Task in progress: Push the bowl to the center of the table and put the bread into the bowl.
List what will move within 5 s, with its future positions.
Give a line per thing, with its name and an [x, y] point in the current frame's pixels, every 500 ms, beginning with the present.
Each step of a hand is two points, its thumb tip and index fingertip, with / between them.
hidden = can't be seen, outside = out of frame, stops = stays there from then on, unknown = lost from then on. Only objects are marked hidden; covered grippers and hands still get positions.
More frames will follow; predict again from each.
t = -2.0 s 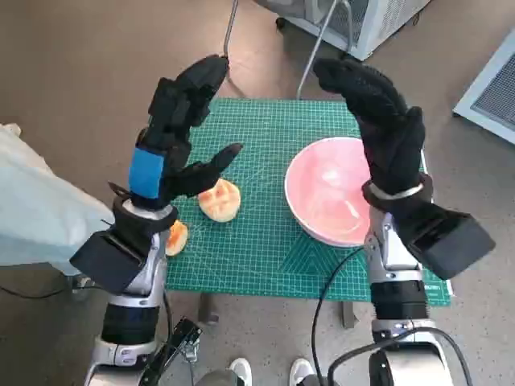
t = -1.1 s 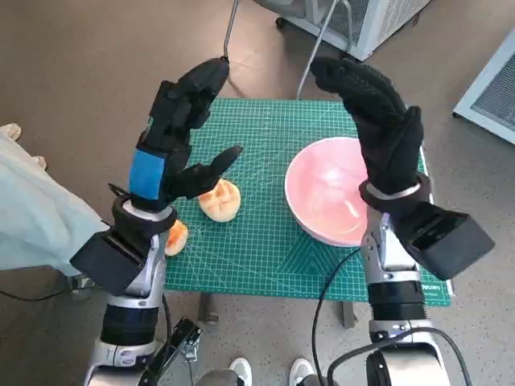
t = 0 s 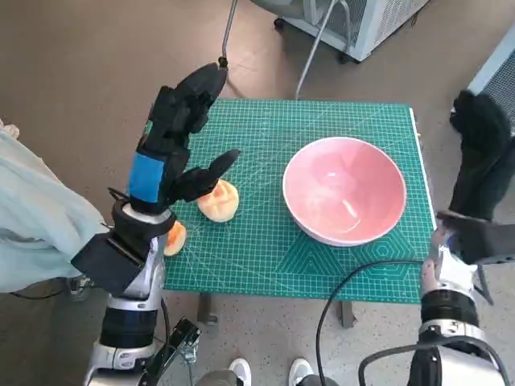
pink bowl: [345, 191] [345, 191] [343, 192] [333, 192] [316, 188] [303, 185] stops
hand on the left: [238, 151]/[216, 65] [237, 151]/[214, 64] [235, 153]/[211, 67] [229, 157]/[206, 70] [221, 159]/[196, 72] [219, 165]/[192, 79] [212, 171]/[186, 88] [175, 184]/[160, 103] [138, 204]/[149, 127] [129, 222]/[155, 156] [135, 229]/[167, 180]
hand on the right: [513, 140]/[463, 95] [491, 152]/[445, 133] [456, 163]/[419, 150] [432, 157]/[398, 149] [421, 149]/[385, 139] [411, 137]/[375, 129] [407, 133]/[373, 125] [415, 105]/[368, 92] [423, 97]/[346, 68] [425, 113]/[328, 72] [422, 116]/[324, 74]

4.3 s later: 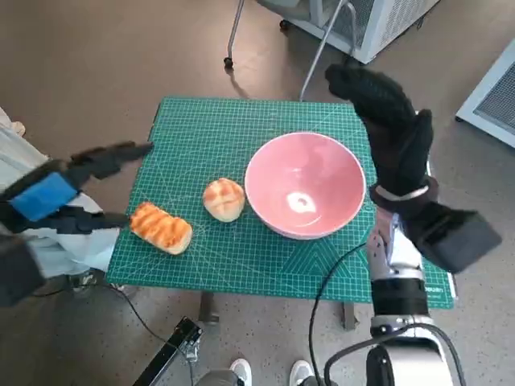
long ridged bread roll: [154, 230] [154, 230] [154, 230] [154, 230] [148, 223] [148, 161] [201, 122] [240, 124] [261, 146] [283, 168] [299, 178]
hand on the left: [126, 220]/[150, 146] [132, 226]/[163, 170] [138, 233]/[175, 194] [142, 239]/[183, 213] [138, 234]/[173, 207] [138, 177]/[173, 142] [187, 139]/[227, 102] [220, 137]/[265, 98] [234, 153]/[284, 111] [249, 168]/[302, 124] [226, 166]/[281, 109]
hand on the right: [426, 112]/[329, 72] [423, 115]/[325, 73] [421, 118]/[322, 75] [419, 120]/[319, 76] [422, 122]/[322, 76] [422, 122]/[323, 77] [426, 122]/[326, 77] [431, 125]/[331, 78] [435, 129]/[336, 80] [440, 133]/[341, 82] [441, 134]/[342, 83]

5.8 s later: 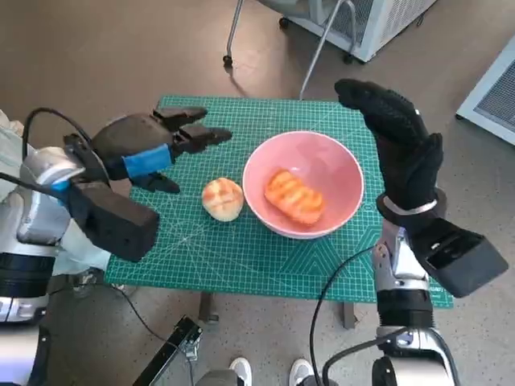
round bread bun: [219, 200] [219, 200] [219, 200] [219, 200] [216, 201] [189, 182] [196, 133] [224, 142] [255, 169] [269, 186] [269, 193]
hand on the left: [178, 190]/[230, 134] [185, 209]/[233, 164] [196, 218]/[240, 179] [203, 216]/[241, 182] [203, 216]/[238, 190] [180, 197]/[211, 173] [188, 151]/[220, 118] [215, 157]/[253, 120] [244, 178]/[290, 138] [258, 182]/[310, 139] [259, 169]/[297, 117]

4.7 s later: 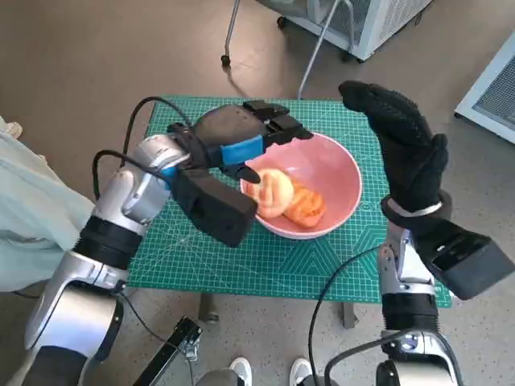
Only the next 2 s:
hand on the left: [259, 179]/[311, 135] [259, 162]/[288, 105] [251, 150]/[258, 76] [243, 138]/[229, 48] [237, 129]/[205, 25]
hand on the right: [440, 136]/[341, 87] [443, 130]/[346, 80] [439, 114]/[340, 63] [434, 97]/[335, 46] [430, 84]/[330, 33]

